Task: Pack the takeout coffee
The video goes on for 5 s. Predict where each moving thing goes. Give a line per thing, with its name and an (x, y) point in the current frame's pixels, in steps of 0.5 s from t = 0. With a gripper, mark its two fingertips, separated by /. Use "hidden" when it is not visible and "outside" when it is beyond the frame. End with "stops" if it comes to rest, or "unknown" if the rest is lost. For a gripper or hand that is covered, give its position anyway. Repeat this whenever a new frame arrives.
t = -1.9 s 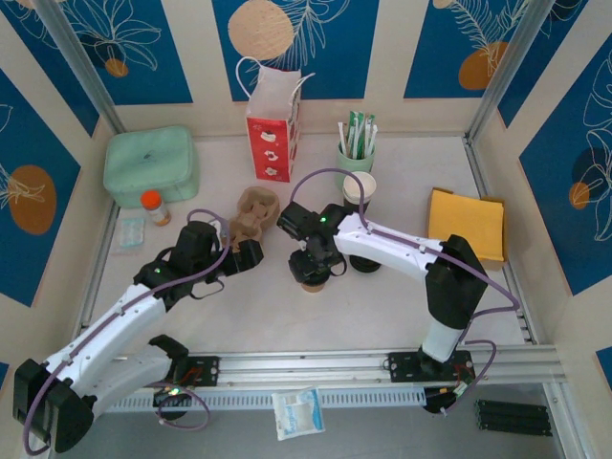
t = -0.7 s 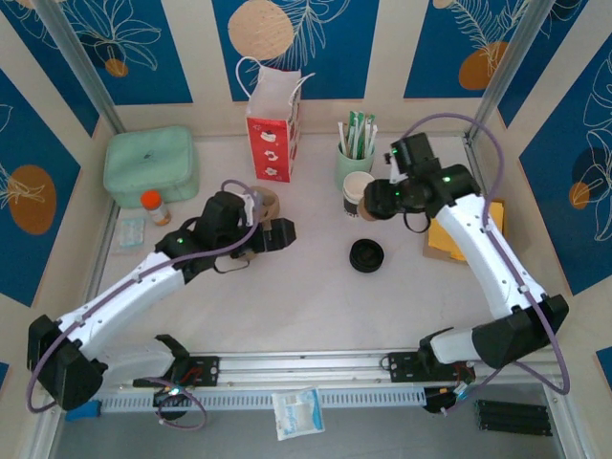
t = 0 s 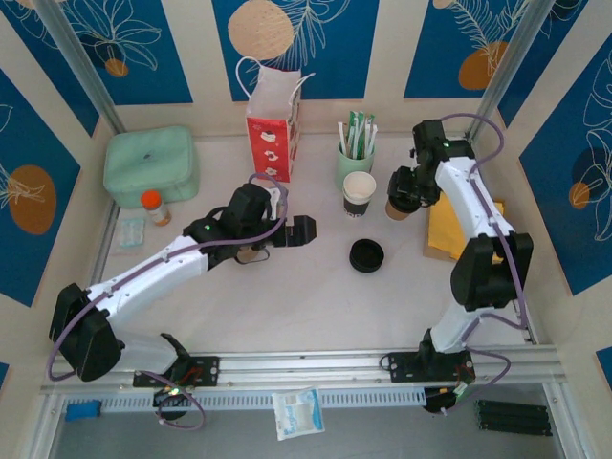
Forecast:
brown pulp cup carrier: (250, 223) (250, 223) (250, 223) (250, 223) (250, 223) (250, 223) (250, 223) (250, 223) (255, 222) (280, 220) (296, 217)
brown pulp cup carrier: (250, 225) (250, 225) (250, 225) (250, 225) (250, 225) (250, 225) (250, 225) (250, 225) (255, 224) (280, 222) (296, 218)
robot's left gripper: (285, 232)/(314, 230) (286, 231)/(316, 229) (287, 232)/(316, 231) (288, 232)/(317, 231) (282, 236)/(312, 235) (267, 235)/(299, 232) (236, 211)/(267, 201) (217, 206)/(246, 197) (232, 221)/(257, 211) (262, 231)/(285, 220) (286, 218)/(310, 209)
robot's right gripper: (398, 194)/(420, 199) (389, 199)/(410, 201) (386, 202)/(412, 204) (385, 201)/(412, 202) (388, 188)/(417, 193) (370, 200)/(398, 205) (342, 208)/(369, 211) (326, 226)/(353, 229) (330, 223)/(357, 227) (340, 227)/(366, 233) (341, 230)/(367, 236)

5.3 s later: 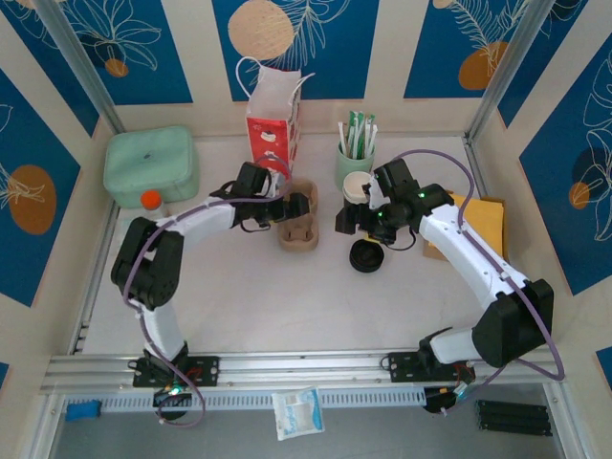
robot's left gripper: (284, 218)/(308, 210) (260, 181)/(287, 175) (248, 193)/(277, 189) (246, 227)/(276, 224) (250, 234)/(281, 232) (253, 237)/(283, 235) stops
robot's right gripper: (340, 230)/(366, 236) (332, 229)/(358, 234) (319, 236)/(337, 242) (314, 241)/(325, 246) (313, 243)/(321, 247) (311, 241)/(318, 245) (310, 240)/(318, 244) (310, 240)/(318, 244) (310, 239)/(317, 243) (308, 234)/(317, 239) (309, 231)/(315, 235)

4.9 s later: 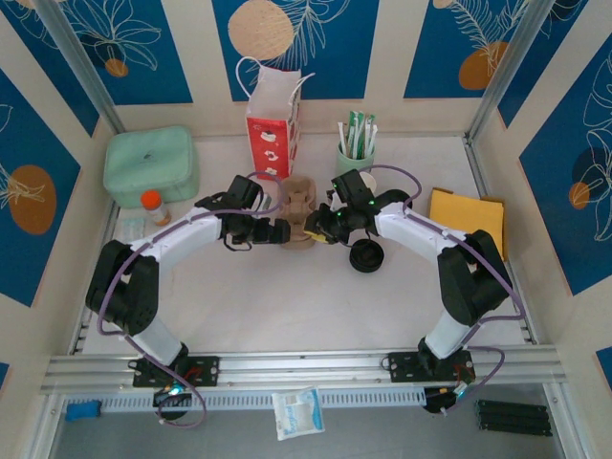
robot's left gripper: (256, 238)/(285, 238) (256, 239)/(286, 238) (257, 239)/(287, 239) (256, 229)/(286, 228) (254, 218)/(284, 214) (255, 218)/(285, 213) (256, 213)/(284, 204) (263, 210)/(288, 198) (269, 202)/(286, 191) (273, 196)/(282, 190) (277, 193)/(284, 188)
robot's right gripper: (308, 231)/(315, 235) (310, 231)/(315, 235) (310, 233)/(313, 235) (314, 231)/(314, 231) (315, 221)/(315, 222) (314, 210)/(314, 211) (316, 212)/(316, 213) (317, 227)/(317, 228) stops

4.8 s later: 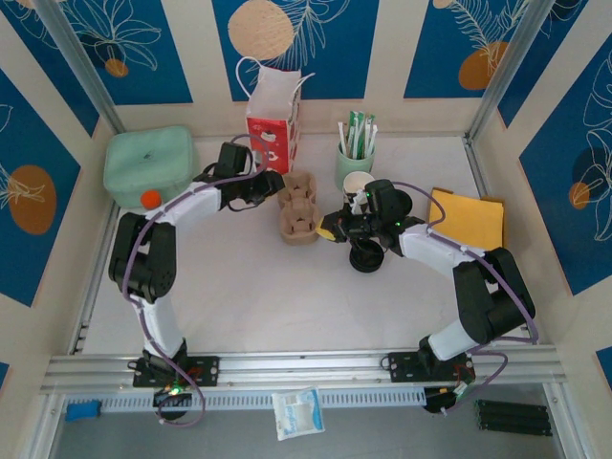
robot's left gripper: (275, 191)/(283, 186) (279, 191)/(282, 188) (282, 186)/(282, 186) (276, 178)/(277, 178) (276, 182)/(276, 182) (279, 182)/(279, 181) stops
robot's right gripper: (318, 228)/(318, 228) (318, 228)/(318, 228) (319, 228)/(323, 233) (323, 207)/(335, 217) (301, 204)/(317, 211) (291, 207)/(307, 212) (291, 210)/(305, 213) (292, 209)/(307, 210) (292, 206)/(307, 207) (291, 206)/(306, 208) (292, 208)/(302, 209)

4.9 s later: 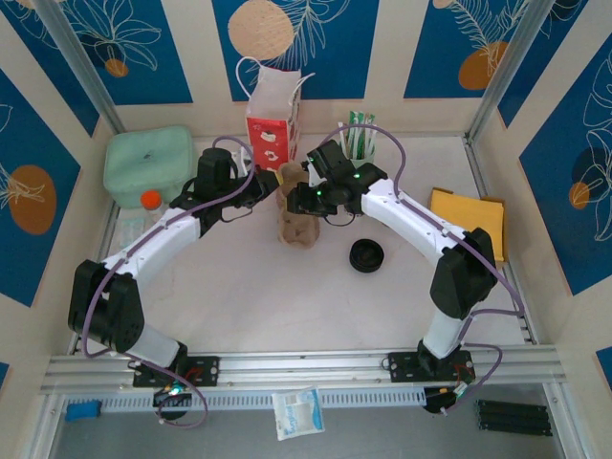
brown pulp cup carrier: (297, 206) (305, 204) (312, 202) (320, 201) (322, 203) (321, 203) stops
red paper bag with white handles: (274, 126) (274, 126) (274, 126) (274, 126) (274, 126) (273, 126) (265, 141) (252, 167) (244, 191) (241, 215) (240, 220)
robot's left gripper: (281, 182)/(282, 182) (278, 184)/(287, 177) (241, 150)/(266, 138) (224, 108)/(254, 100) (227, 99)/(246, 91) (238, 88)/(241, 86) (232, 93)/(233, 93) (224, 128)/(224, 128) (216, 146)/(217, 145) (215, 185)/(216, 183) (198, 200)/(210, 185)
robot's right gripper: (292, 208)/(302, 209) (293, 206)/(302, 207) (307, 204)/(316, 206) (319, 202)/(328, 204) (320, 204)/(328, 206) (318, 204)/(327, 207) stops

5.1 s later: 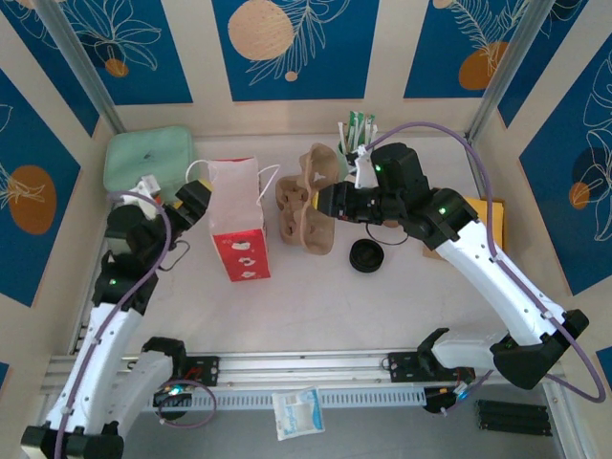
brown pulp cup carrier: (318, 199) (327, 199) (336, 201) (346, 203) (350, 199) (350, 192) (351, 185) (321, 175) (273, 175) (256, 184) (257, 192)
red paper bag with white handles: (240, 220) (240, 220) (240, 220) (241, 220) (253, 220) (258, 227) (263, 233) stops
robot's left gripper: (191, 199)/(206, 183) (187, 167)/(210, 161) (249, 182)/(274, 185) (270, 188)/(278, 190) (284, 178)/(285, 178) (288, 174)/(295, 174) (279, 171)/(302, 172) (221, 165)/(258, 166) (180, 193)/(218, 186) (199, 199)/(226, 195) (216, 202)/(216, 202)
robot's right gripper: (317, 201)/(325, 203) (325, 197)/(333, 199) (335, 202)/(342, 205) (345, 203)/(353, 206) (349, 201)/(356, 204) (350, 201)/(357, 204) (352, 194)/(359, 196) (320, 176)/(328, 177) (270, 178)/(278, 175) (258, 191)/(266, 187) (255, 194)/(263, 191)

